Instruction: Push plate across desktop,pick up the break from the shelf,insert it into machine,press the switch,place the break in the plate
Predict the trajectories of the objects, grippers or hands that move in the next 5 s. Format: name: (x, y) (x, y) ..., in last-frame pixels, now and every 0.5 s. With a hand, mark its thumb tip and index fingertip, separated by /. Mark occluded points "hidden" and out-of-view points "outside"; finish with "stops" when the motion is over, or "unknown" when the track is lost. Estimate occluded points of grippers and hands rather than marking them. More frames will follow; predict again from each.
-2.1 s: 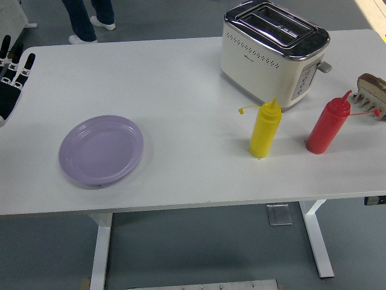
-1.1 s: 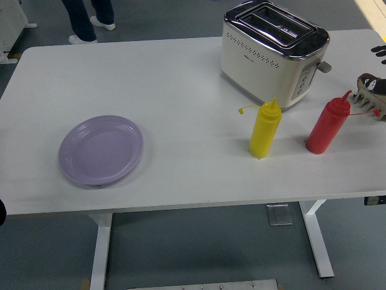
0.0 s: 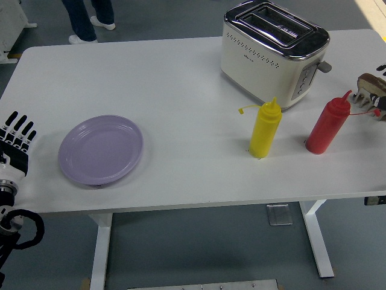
purple plate: (101, 150) (101, 150) (107, 149) (126, 151) (141, 153) (148, 153) (148, 153) (148, 153) (148, 153) (148, 153) (154, 155)
slice of bread: (375, 92) (375, 91) (373, 89) (374, 77) (378, 58) (376, 37) (378, 23) (382, 20) (383, 19) (373, 16) (356, 13)
left robot hand: (0, 113)/(16, 112) (17, 114)/(43, 114) (37, 114)/(64, 113) (59, 112)/(85, 113) (75, 108)/(101, 109) (89, 99)/(117, 100) (96, 97)/(124, 99) (66, 93)/(96, 93) (44, 104)/(73, 103) (69, 113)/(95, 113) (84, 114)/(110, 115)
right robot hand: (370, 95)/(377, 69) (375, 93)/(378, 76) (375, 88)/(379, 73) (381, 73)/(384, 62) (385, 62)/(385, 51) outside outside outside outside outside (370, 5)/(373, 0)

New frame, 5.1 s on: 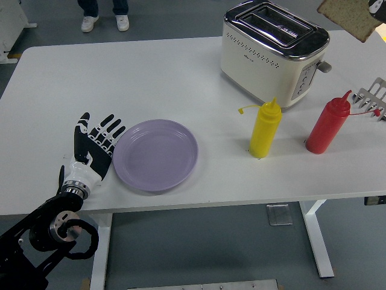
purple plate: (156, 155) (162, 158) (171, 161) (177, 163) stops
slice of bread: (352, 12) (317, 11) (296, 8) (282, 8) (280, 5) (279, 10) (278, 14) (272, 17) (273, 23) (271, 28) (268, 30)
left robot hand: (87, 114)/(113, 115) (96, 112)/(121, 115) (108, 109)/(133, 112) (113, 105)/(139, 108) (69, 92)/(97, 92) (28, 87)/(58, 82) (24, 91)/(53, 83) (28, 91)/(58, 84) (32, 91)/(62, 84) stops
right robot hand: (370, 5)/(373, 0) (337, 1)/(339, 0) (315, 0)/(317, 0) (296, 0)/(300, 0) (293, 0)/(297, 0) (288, 0)/(291, 0) (280, 3)/(286, 0) (271, 8)/(279, 0) (271, 16)/(280, 4) (270, 22)/(279, 6) (281, 10)/(286, 2)

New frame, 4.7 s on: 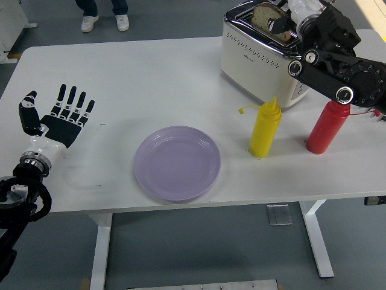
slice of bread: (270, 30) (267, 31) (267, 31) (267, 31) (267, 31) (266, 33) (265, 40) (265, 45) (265, 46) (265, 46) (266, 34)
gray toaster lever: hidden hidden (324, 67) (324, 67) (324, 67) (323, 69) (320, 77) (315, 85) (313, 88) (312, 88) (321, 72)
right robot hand: (269, 22)/(278, 5) (288, 1)/(292, 0) outside (371, 41)/(363, 23) (348, 57)/(338, 48) (331, 72)/(320, 65) (325, 82)/(315, 76) (321, 91)/(311, 85) (318, 94)/(308, 88) (318, 94)/(308, 89) (326, 70)/(316, 64)

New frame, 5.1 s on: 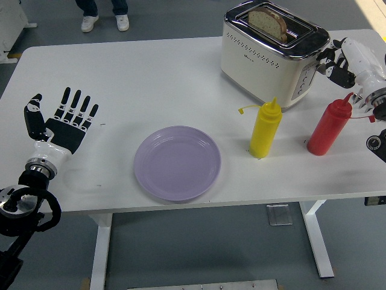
slice of bread: (267, 32) (267, 32) (267, 32) (267, 32) (267, 32) (267, 32) (267, 32) (267, 32) (268, 30) (268, 27) (267, 15)
right robot hand: (327, 65)/(317, 59) (347, 37)/(335, 30) (353, 1)/(345, 0) (325, 0)/(322, 0) (289, 3)/(293, 0) (269, 12)/(277, 0) (259, 20)/(271, 3) (261, 27)/(272, 8) (266, 24)/(270, 6) (267, 18)/(270, 5) (269, 3)/(271, 1)

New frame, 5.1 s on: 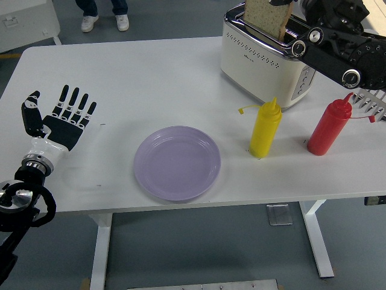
slice of bread: (267, 12) (264, 0) (245, 0) (189, 43) (172, 103) (166, 140) (169, 147) (170, 153) (169, 156) stops
left robot hand: (38, 92)/(66, 86) (38, 92)/(66, 86) (38, 95)/(66, 89) (37, 97)/(65, 90) (37, 98)/(64, 90) (37, 99)/(64, 91) (37, 98)/(64, 91) (36, 97)/(63, 90) (35, 98)/(62, 91) (34, 98)/(61, 91) (29, 99)/(55, 92)
right robot hand: (270, 0)/(271, 0) (268, 0)/(270, 0) (250, 0)/(253, 0) (195, 17)/(202, 5) (176, 78)/(173, 61) (167, 118)/(163, 103) (171, 125)/(167, 110) (171, 131)/(168, 117) (171, 135)/(168, 122) (172, 138)/(168, 124) (172, 139)/(168, 125)

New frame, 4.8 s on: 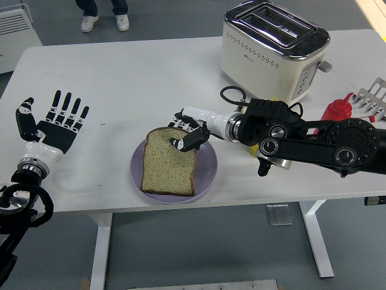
slice of bread: (169, 161) (169, 155) (169, 150) (170, 149) (171, 149) (173, 152) (173, 159) (173, 164) (173, 165) stops
left robot hand: (32, 98)/(59, 91) (24, 101)/(50, 93) (25, 101)/(52, 93) (25, 100)/(52, 93) (26, 100)/(53, 93) (26, 101)/(54, 94) (27, 101)/(54, 94) (25, 101)/(52, 94) (23, 101)/(50, 94) (22, 100)/(49, 93) (20, 95)/(48, 87)
right robot hand: (171, 141)/(168, 127) (173, 136)/(168, 121) (170, 136)/(169, 118) (168, 143)/(171, 117) (172, 133)/(171, 116) (176, 132)/(173, 119) (176, 138)/(173, 125) (174, 144)/(172, 130) (169, 141)/(169, 128) (165, 127)/(166, 115) (171, 85)/(173, 72)

